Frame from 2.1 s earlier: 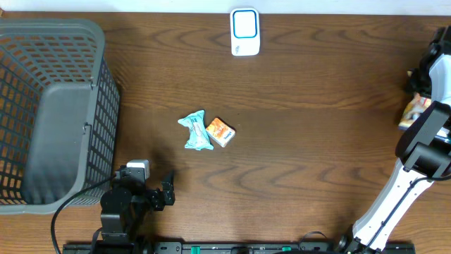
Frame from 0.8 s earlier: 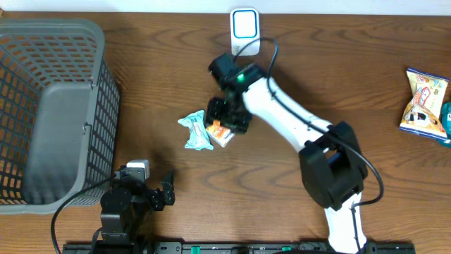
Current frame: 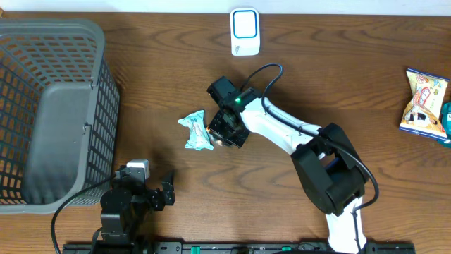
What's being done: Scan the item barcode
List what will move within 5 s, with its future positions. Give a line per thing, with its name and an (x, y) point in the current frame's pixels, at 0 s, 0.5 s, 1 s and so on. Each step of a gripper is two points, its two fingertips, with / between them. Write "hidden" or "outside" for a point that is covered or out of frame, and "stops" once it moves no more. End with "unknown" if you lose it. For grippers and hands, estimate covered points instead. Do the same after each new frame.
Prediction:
small orange box: (221, 132) (225, 120) (233, 83) (239, 144) (239, 174) (231, 138) (231, 81) (242, 33) (258, 29) (274, 37) hidden
robot's right gripper: (220, 140)/(221, 141) (233, 126)/(233, 126) (247, 88)/(247, 88) (239, 160)/(239, 160) (243, 168)/(243, 168) (228, 121)/(228, 121) (224, 103)/(224, 103) (233, 39)/(233, 39) (231, 33)/(231, 33) (247, 54)/(247, 54) (383, 46)/(383, 46)

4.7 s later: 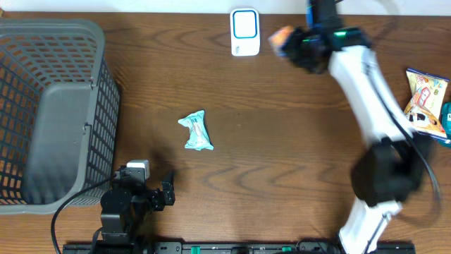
small orange box: (281, 40) hidden hidden (405, 90) stops
light teal packet: (197, 131) (197, 131) (197, 131) (197, 131) (197, 131) (197, 131) (199, 132) (208, 123) (227, 110) (245, 107) (260, 110)
yellow snack bag: (425, 104) (426, 105) (431, 108) stops
robot's right gripper: (294, 52)/(294, 52) (406, 72)/(406, 72) (423, 107)/(439, 120) (411, 48)/(435, 80) (224, 85)/(257, 88) (186, 123)/(209, 116) (195, 131)/(212, 125) (207, 137)/(208, 137) (231, 98)/(231, 98) (255, 106)/(255, 108) (293, 99)/(293, 101)

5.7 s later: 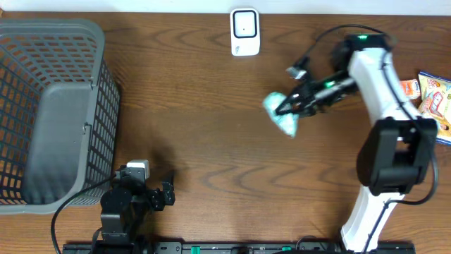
light teal packet: (281, 114) (237, 114) (246, 105) (271, 95) (268, 84) (263, 59) (249, 29) (249, 33) (298, 65) (376, 117) (394, 128)
robot's right gripper: (275, 115)/(275, 115) (231, 116)/(231, 115) (241, 106)/(242, 106) (266, 98)/(267, 100) (290, 120)/(292, 121) (265, 46)/(266, 47) (252, 27)/(253, 28) (253, 12)/(254, 13) (343, 56)/(344, 57) (403, 113)/(411, 121) (401, 66)/(428, 96)

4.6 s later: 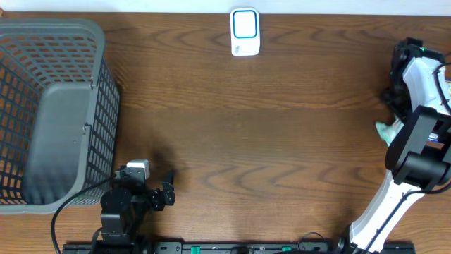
robot's left gripper: (138, 170)/(171, 172) (138, 170)/(171, 172) (138, 170)/(171, 172) (138, 170)/(171, 172) (138, 170)/(171, 172) (138, 170)/(171, 172) (138, 170)/(171, 172) (138, 170)/(171, 172) (138, 170)/(171, 172) (129, 149)/(164, 150) (120, 145)/(157, 144)
robot's right gripper: (398, 107)/(415, 125) (397, 53)/(428, 85) (405, 74)/(449, 106) outside (423, 184)/outside (360, 139)/(415, 135) (339, 136)/(381, 134) (332, 143)/(369, 144) stops

